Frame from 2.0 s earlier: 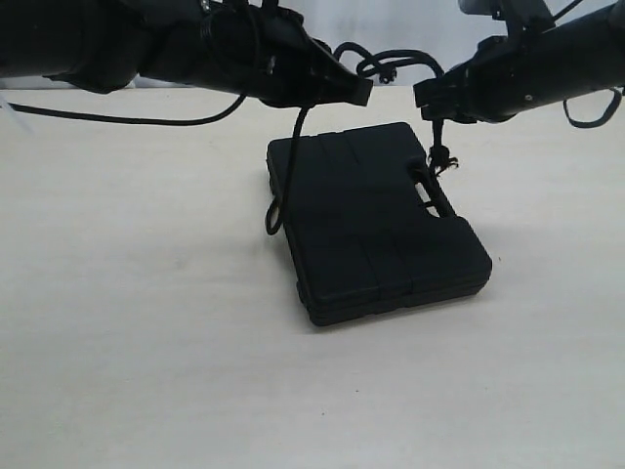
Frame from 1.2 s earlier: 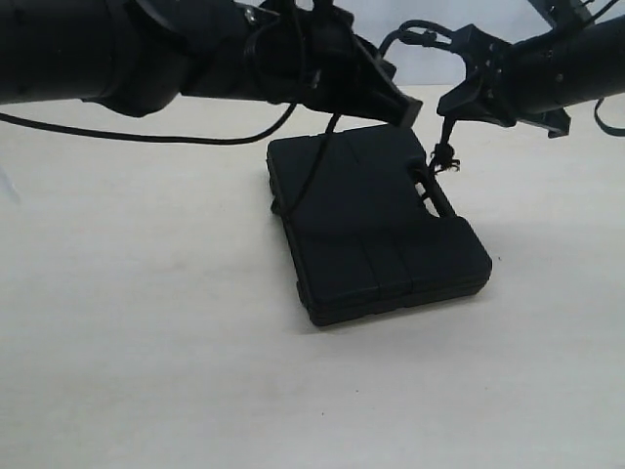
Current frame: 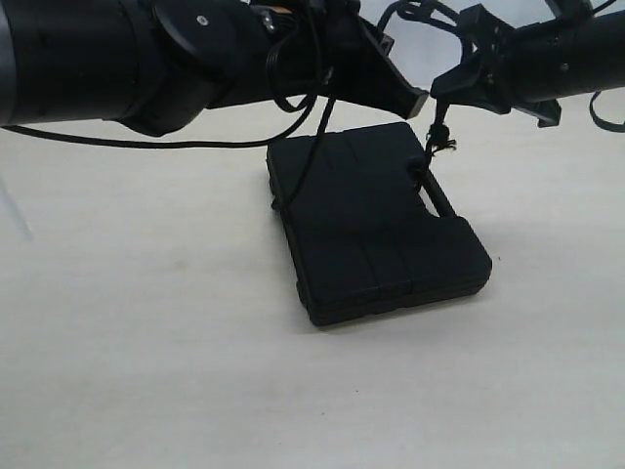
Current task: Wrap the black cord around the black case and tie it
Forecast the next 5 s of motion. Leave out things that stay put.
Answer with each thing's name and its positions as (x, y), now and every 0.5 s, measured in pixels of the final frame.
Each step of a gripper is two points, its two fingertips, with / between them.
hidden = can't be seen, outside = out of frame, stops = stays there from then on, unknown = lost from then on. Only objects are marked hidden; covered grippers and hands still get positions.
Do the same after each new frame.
black cord: (367, 98) (364, 96) (366, 97) (367, 100) (365, 107) (363, 119) (362, 128) (360, 141) (360, 149) stops
robot's left gripper: (389, 44)/(391, 45) (386, 41)/(387, 42) (388, 47)/(389, 48) (400, 46)/(402, 47) (394, 56)/(396, 57) (392, 72)/(394, 73) (395, 76)/(396, 77) (397, 104)/(398, 105) (394, 101)/(396, 102) (391, 88)/(392, 89) (407, 93)/(408, 94)
robot's right gripper: (431, 90)/(434, 93) (421, 90)/(424, 93) (417, 91)/(420, 93) (413, 92)/(415, 94) (412, 102)/(415, 104) (418, 124)/(421, 126) (410, 143)/(413, 143) (404, 172)/(407, 172) (394, 174)/(421, 167) (391, 163)/(439, 141) (476, 124)/(484, 45)

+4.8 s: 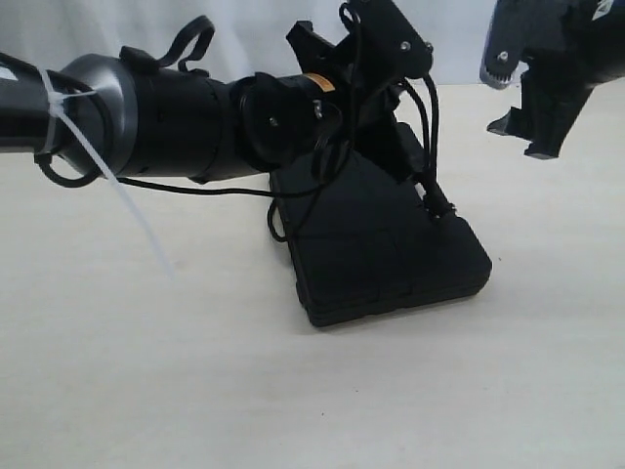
black cord: (362, 148) (366, 145) (366, 144) (365, 143) (369, 137) (376, 130) (392, 109) (405, 87) (383, 92) (362, 100) (354, 106)
robot's left gripper: (401, 90)/(402, 91) (411, 93)/(412, 95) (411, 93)/(412, 95) (410, 96)/(411, 97) (411, 96)/(412, 98) (398, 85)/(425, 145) outside/(419, 67) outside/(408, 68) outside/(409, 58) outside/(403, 7) outside
robot's right gripper: (496, 130)/(514, 51) (443, 103)/(444, 39) (443, 94)/(445, 39) (427, 98)/(427, 51) (425, 80)/(425, 76) (449, 35)/(450, 30) outside outside outside outside outside

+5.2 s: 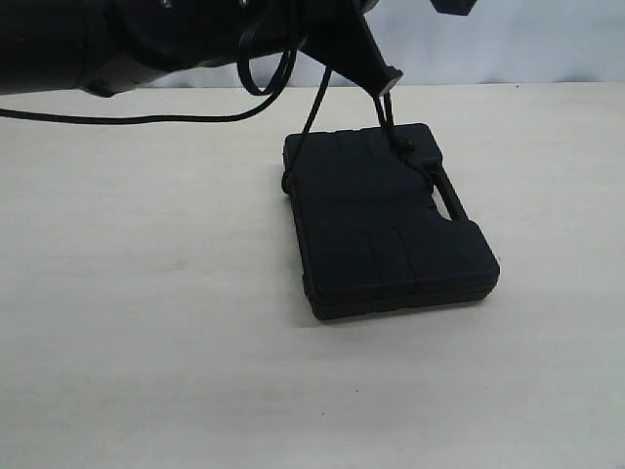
black plastic case: (387, 222) (390, 231) (381, 249) (358, 246) (330, 245) (318, 244) (318, 244) (311, 243) (291, 239) stops
black cord: (353, 107) (326, 109) (278, 131) (243, 138) (208, 144) (193, 147) (193, 147) (186, 155) (176, 160) (176, 165) (180, 178)
robot's right gripper: outside outside (508, 49)/(569, 21) (464, 103)/(515, 86) (407, 125)/(454, 98) (280, 159)/(314, 128) (261, 183)/(281, 166) (277, 181)/(287, 174) (282, 177)/(291, 170) (274, 176)/(304, 157) (335, 138)/(342, 134)

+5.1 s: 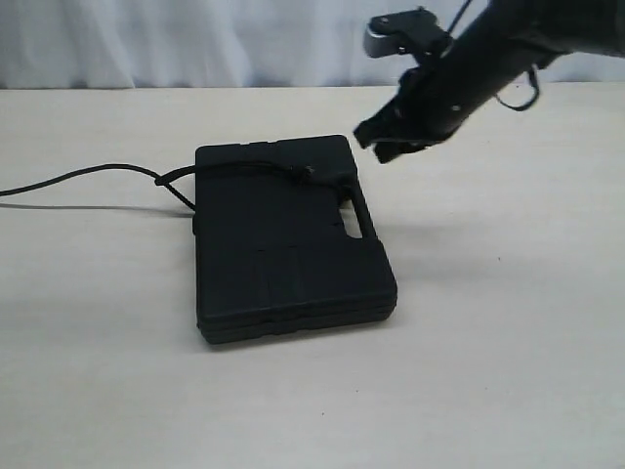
robot's right gripper: (379, 154)/(383, 153) outside outside outside outside outside outside outside outside stops

